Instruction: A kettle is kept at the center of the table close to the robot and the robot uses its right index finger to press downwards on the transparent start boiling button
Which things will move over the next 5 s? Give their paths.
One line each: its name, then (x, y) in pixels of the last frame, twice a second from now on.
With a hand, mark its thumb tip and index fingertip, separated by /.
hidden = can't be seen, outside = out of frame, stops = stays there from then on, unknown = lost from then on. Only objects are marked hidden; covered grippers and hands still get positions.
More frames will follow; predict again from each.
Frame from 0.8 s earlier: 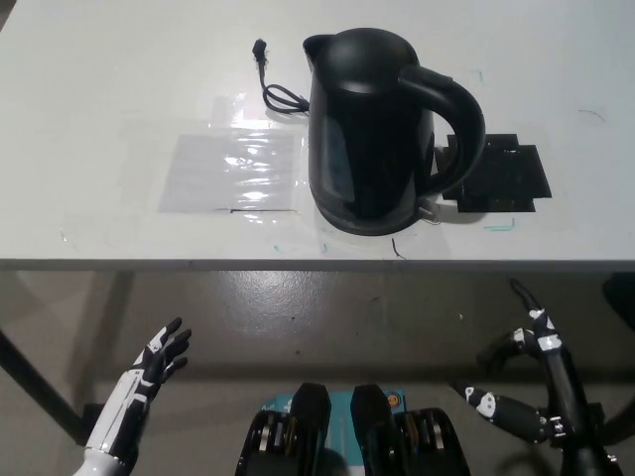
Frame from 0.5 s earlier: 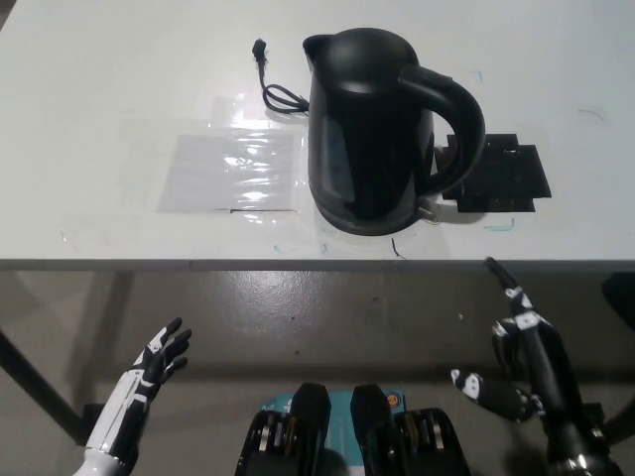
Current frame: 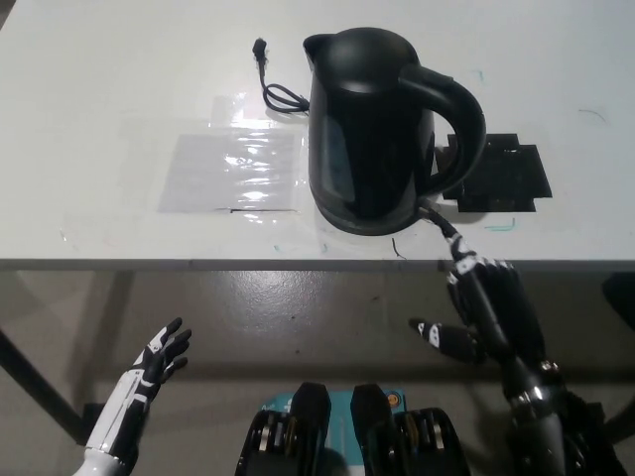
left robot hand: (161, 355)/(179, 320) (162, 346)/(180, 311) (165, 343)/(184, 307) (166, 337)/(185, 302) (167, 335)/(186, 299) stops
right robot hand: (412, 323)/(423, 208) (435, 297)/(434, 193) (459, 300)/(449, 194) (459, 310)/(447, 206) (456, 306)/(444, 205) (454, 302)/(441, 202) (451, 297)/(438, 197) (448, 292)/(437, 194) (445, 291)/(434, 194) (438, 297)/(427, 201) (420, 301)/(421, 208)

